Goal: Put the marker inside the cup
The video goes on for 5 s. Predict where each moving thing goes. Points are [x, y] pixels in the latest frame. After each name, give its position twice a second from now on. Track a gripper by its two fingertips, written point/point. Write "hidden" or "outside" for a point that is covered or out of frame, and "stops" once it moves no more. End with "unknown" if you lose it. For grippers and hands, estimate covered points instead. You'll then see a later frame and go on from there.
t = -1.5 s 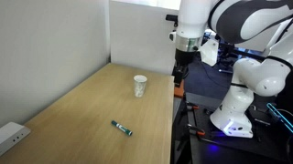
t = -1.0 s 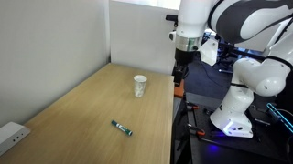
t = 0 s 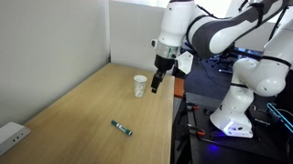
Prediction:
gripper: [159, 81]/[154, 92] [150, 90]/[144, 100] [148, 92]/[141, 103] [145, 95]/[139, 106] [139, 104]/[130, 115] [134, 109]/[124, 120] [130, 112]/[120, 122] [126, 115]/[116, 125] [125, 119]/[116, 129] [122, 124]/[117, 129] [120, 125]/[117, 128]

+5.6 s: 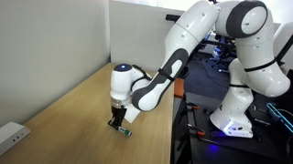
green marker: [121, 129] [120, 119] [121, 108] hidden hidden hidden hidden hidden hidden hidden hidden
gripper: [119, 126]/[117, 128] [117, 118]/[115, 120] [119, 104]/[116, 106] [122, 93]/[119, 95] [122, 86]/[119, 88] [124, 76]/[121, 78] [124, 72]/[121, 73] [124, 71]/[121, 72] [127, 66]/[124, 66] [132, 58]/[129, 58] [135, 51]/[132, 50]

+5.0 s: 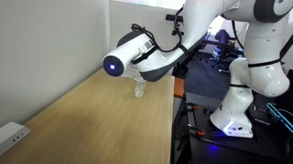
green marker: hidden hidden hidden hidden hidden [141, 60] [140, 64] [139, 68] [139, 71] [139, 73] hidden
gripper: [135, 51]/[132, 50] [136, 49]/[133, 48] [144, 44]/[141, 43] [146, 48]/[144, 48] [147, 53]/[144, 53] [143, 57]/[140, 57] [141, 61]/[139, 62] [141, 65]/[138, 65] [141, 68]/[138, 68] [141, 70]/[138, 70] [143, 71]/[137, 71]

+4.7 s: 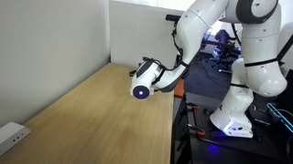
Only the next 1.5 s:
gripper: [141, 71]/[138, 71] [145, 71]/[135, 71] [146, 70]/[133, 69] [148, 59]/[135, 57]

